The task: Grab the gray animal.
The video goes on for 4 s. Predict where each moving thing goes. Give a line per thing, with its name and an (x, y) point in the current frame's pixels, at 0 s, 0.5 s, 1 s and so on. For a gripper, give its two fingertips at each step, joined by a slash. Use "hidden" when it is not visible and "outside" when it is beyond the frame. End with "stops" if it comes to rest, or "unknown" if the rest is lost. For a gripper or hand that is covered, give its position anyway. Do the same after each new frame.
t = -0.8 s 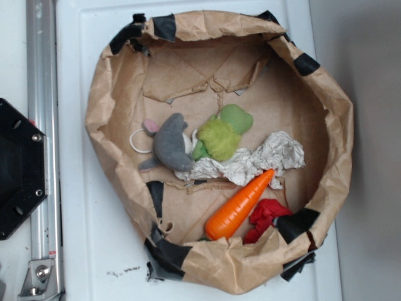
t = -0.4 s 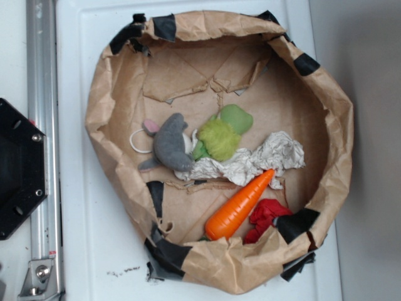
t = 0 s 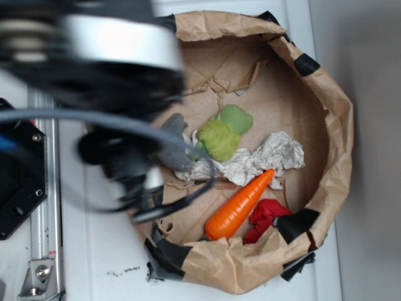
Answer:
gray plush mouse: (169, 144) (170, 147) (173, 144) (181, 131) (188, 118) hidden hidden hidden hidden
green plush toy: (223, 132) (223, 132) (223, 132) (223, 133) (224, 133) (228, 132) (234, 130) (240, 128) (244, 127)
robot's right gripper: (105, 100)/(126, 181) (182, 99)/(198, 159) (139, 139)/(148, 184) (162, 141)/(167, 163) (178, 118)/(190, 139) (173, 101)/(205, 142) (191, 102)/(216, 148) (198, 98)/(216, 135) (221, 101)/(236, 153)

